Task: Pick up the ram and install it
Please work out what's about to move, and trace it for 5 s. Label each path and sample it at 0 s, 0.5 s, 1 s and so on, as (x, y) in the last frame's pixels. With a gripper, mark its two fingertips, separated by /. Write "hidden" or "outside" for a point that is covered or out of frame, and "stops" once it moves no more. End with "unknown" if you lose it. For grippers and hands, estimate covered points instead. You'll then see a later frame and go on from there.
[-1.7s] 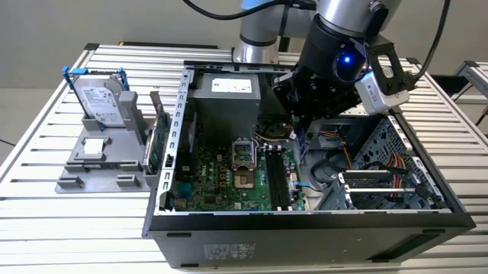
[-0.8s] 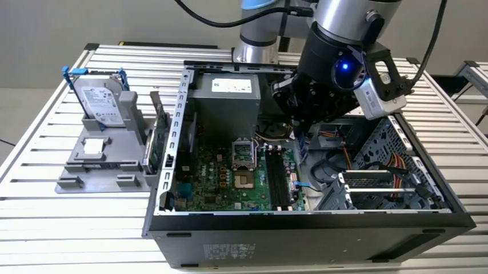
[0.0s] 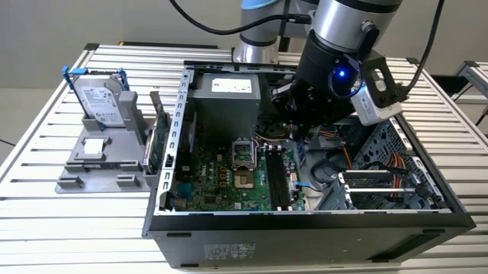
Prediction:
RAM stick: (300, 151) (299, 154) (298, 157) (297, 159) (296, 162) (295, 165) (295, 166) (294, 168) (294, 170) stops
gripper: (298, 138)/(298, 138) (296, 141)/(296, 141) (295, 143)/(295, 143) (294, 146)/(294, 146) (294, 149)/(294, 149) (294, 152)/(294, 152) (293, 154)/(293, 154) (293, 156)/(293, 156) (292, 158)/(292, 158) (292, 160)/(292, 160) (291, 163)/(291, 163)

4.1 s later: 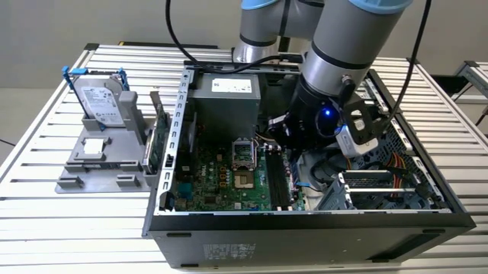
RAM stick: (294, 170) (293, 172) (292, 174) (292, 176) (291, 177) stops
gripper: (292, 159)/(292, 159) (291, 160)/(291, 160) (291, 163)/(291, 163) (290, 165)/(290, 165) (290, 166)/(290, 166) (290, 167)/(290, 167) (291, 168)/(291, 168) stops

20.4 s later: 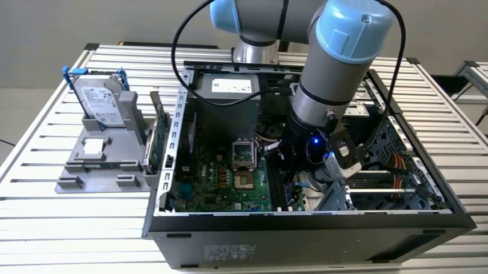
gripper: (287, 180)/(287, 180) (286, 180)/(286, 180) (286, 179)/(286, 179) (286, 179)/(286, 179) (291, 179)/(282, 178) (309, 175)/(267, 173) (313, 167)/(269, 166) (315, 162)/(271, 160) (316, 160)/(271, 159) (292, 164)/(292, 164) (292, 164)/(292, 164)

